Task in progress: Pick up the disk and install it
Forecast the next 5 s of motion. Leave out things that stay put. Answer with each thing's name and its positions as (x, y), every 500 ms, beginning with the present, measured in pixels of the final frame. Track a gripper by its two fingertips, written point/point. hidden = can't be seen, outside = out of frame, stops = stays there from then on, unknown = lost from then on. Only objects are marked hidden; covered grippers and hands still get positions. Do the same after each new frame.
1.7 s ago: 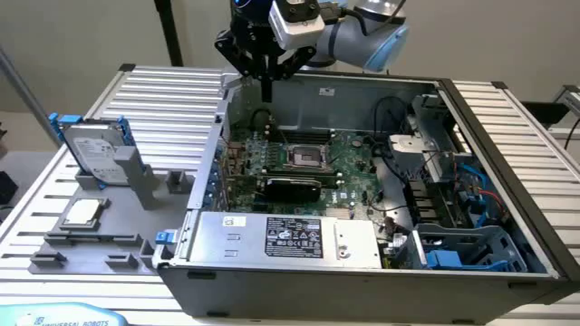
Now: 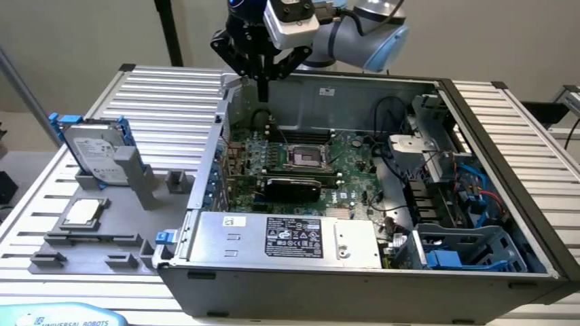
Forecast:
black robot gripper: (261, 101)/(266, 101) (246, 101)/(251, 101) (231, 100)/(236, 100) (216, 99)/(221, 99) (201, 98)/(206, 98) (186, 96)/(192, 96) (172, 95)/(177, 95) (157, 95)/(162, 95) (142, 94)/(146, 95) (126, 94)/(131, 94) (111, 94)/(115, 94)

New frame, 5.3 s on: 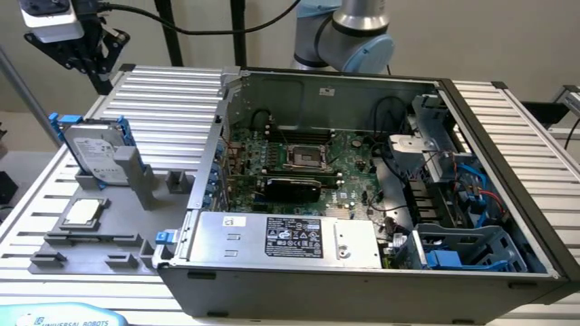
black robot gripper: (101, 94)/(106, 94) (86, 94)/(91, 95) (73, 94)/(78, 95) (63, 95)/(68, 96) (54, 96)/(58, 97) (50, 96)/(54, 97) (50, 96)/(55, 97) (52, 96)/(56, 97) stops

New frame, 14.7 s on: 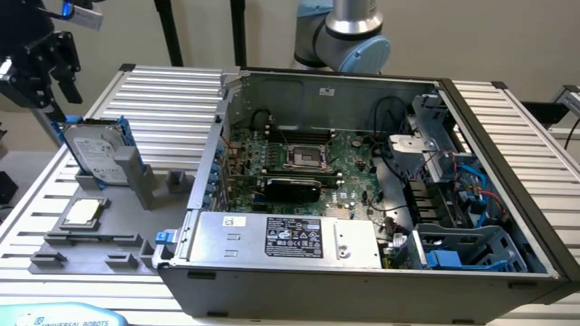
black robot gripper: (59, 121)/(77, 103) (62, 126)/(79, 108) (64, 130)/(82, 112) (67, 135)/(84, 117) (70, 139)/(86, 121) (72, 143)/(88, 124) (75, 145)/(90, 126) (76, 146)/(90, 127) (75, 147)/(90, 128) stops

